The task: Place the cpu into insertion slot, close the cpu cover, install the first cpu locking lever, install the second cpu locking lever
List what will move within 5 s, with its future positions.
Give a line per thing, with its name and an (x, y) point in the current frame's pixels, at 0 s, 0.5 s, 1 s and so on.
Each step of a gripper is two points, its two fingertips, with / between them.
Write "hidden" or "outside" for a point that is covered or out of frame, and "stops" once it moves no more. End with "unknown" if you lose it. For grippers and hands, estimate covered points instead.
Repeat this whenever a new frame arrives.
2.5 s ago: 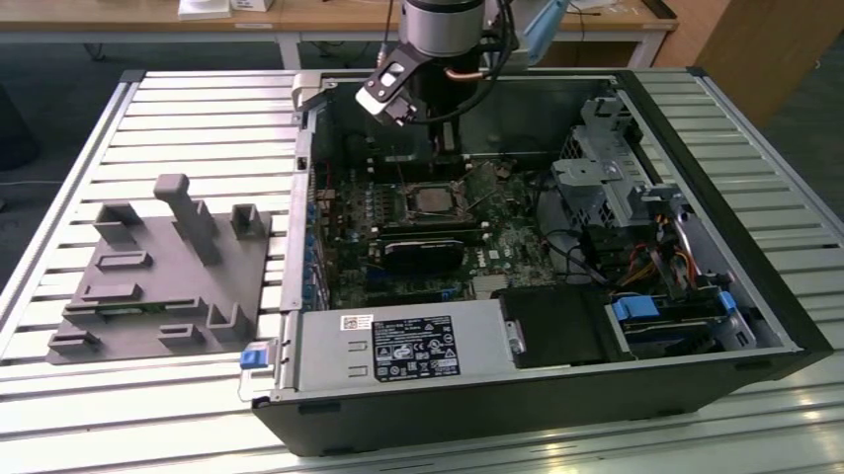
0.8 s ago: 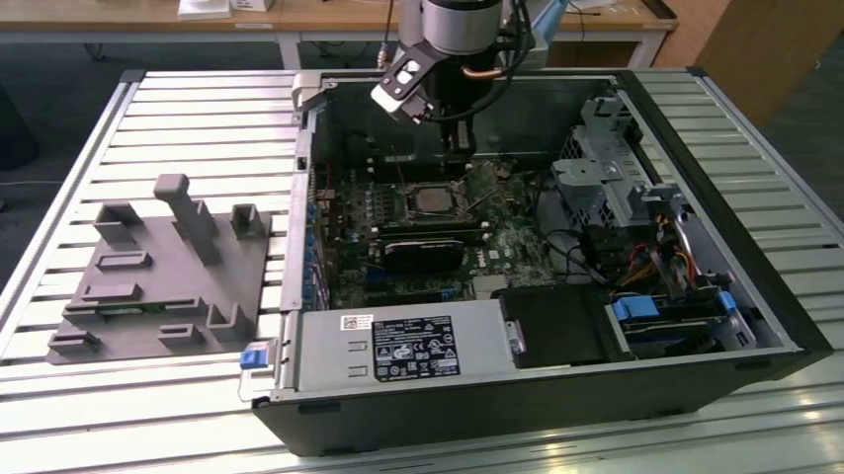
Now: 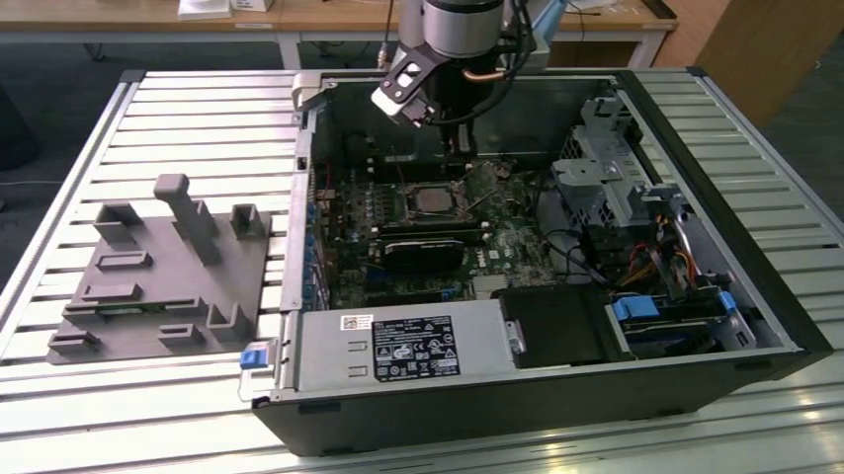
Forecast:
gripper: (452, 182)/(451, 182) (454, 183)/(454, 183) (460, 181)/(460, 181) (462, 177)/(462, 176) (473, 176)/(473, 176) (483, 175)/(483, 175) (485, 176)/(485, 175) (485, 176)/(485, 175) (487, 176)/(487, 175) stops

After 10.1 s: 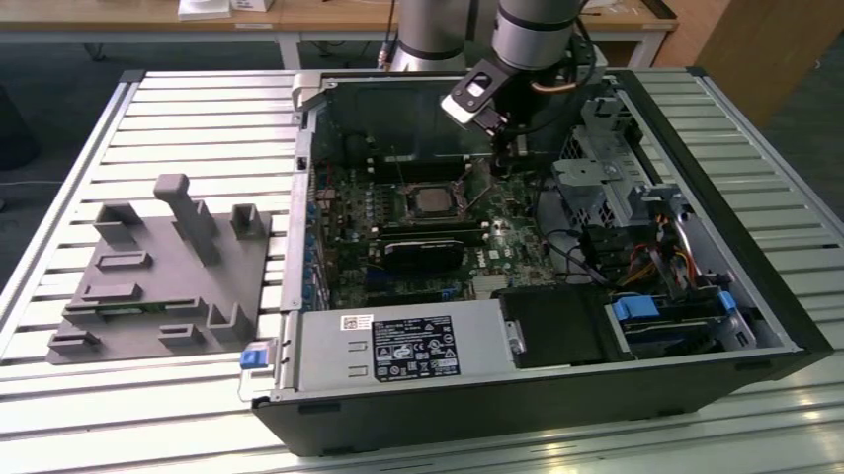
metal CPU socket cover: (476, 182) (474, 181) (471, 180) (468, 179) (466, 178) (464, 178) (462, 177) (459, 176) (454, 180) (437, 197) (434, 200)
gripper: (496, 180)/(496, 180) (492, 181)/(492, 180) (487, 181)/(487, 181) (484, 181)/(484, 181) (481, 181)/(481, 181) (478, 181)/(478, 181) (475, 182)/(474, 181) (472, 182)/(472, 182) stops

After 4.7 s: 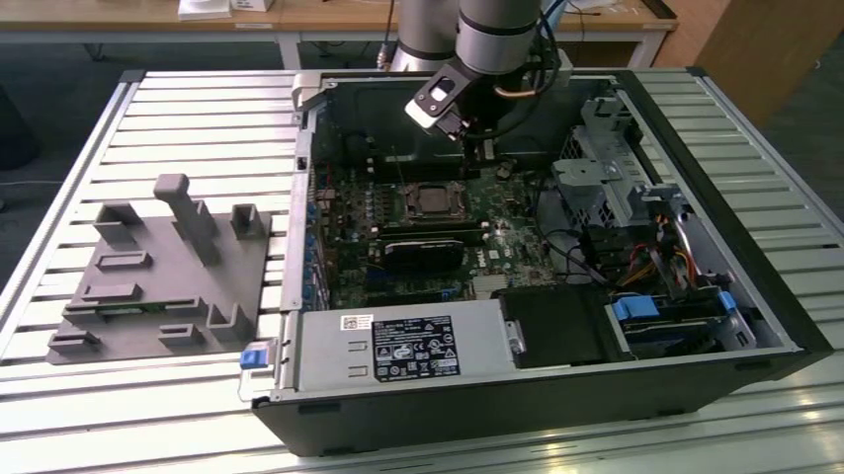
gripper: (469, 184)/(469, 184) (466, 186)/(466, 186) (458, 187)/(458, 187) (456, 191)/(456, 191) (451, 194)/(451, 193) (443, 196)/(443, 196) (440, 199)/(440, 198) (435, 200)/(435, 199) (431, 201)/(430, 201) (426, 202)/(426, 202) (423, 204)/(423, 204)

